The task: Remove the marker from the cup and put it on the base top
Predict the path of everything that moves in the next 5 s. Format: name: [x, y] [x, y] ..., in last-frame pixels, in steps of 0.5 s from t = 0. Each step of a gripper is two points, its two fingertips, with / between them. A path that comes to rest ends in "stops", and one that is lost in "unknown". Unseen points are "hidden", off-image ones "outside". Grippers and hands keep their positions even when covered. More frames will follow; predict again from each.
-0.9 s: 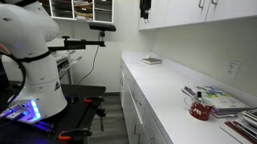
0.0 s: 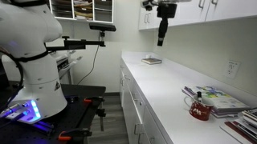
black and white marker: [201, 103] [201, 103] [201, 103] [201, 103] [201, 103] [201, 103] [201, 103] [201, 103] [201, 104] [208, 89] [188, 78]
gripper: [160, 45]/[161, 41] [177, 70]/[182, 64] [184, 68]/[194, 63] [182, 70]/[194, 65] [187, 86]/[202, 84] [199, 92]/[206, 92] [201, 98]/[210, 98] [198, 98]/[206, 99] [198, 100]/[201, 100] [207, 89]/[210, 89] [186, 73]/[189, 72]

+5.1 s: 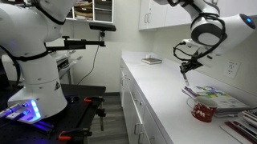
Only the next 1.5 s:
black and white marker: [185, 76] [175, 85] [174, 90] [173, 94]
gripper: [183, 73]/[185, 72] [171, 81]/[173, 81] [170, 86]/[171, 86] [177, 83]/[183, 81]

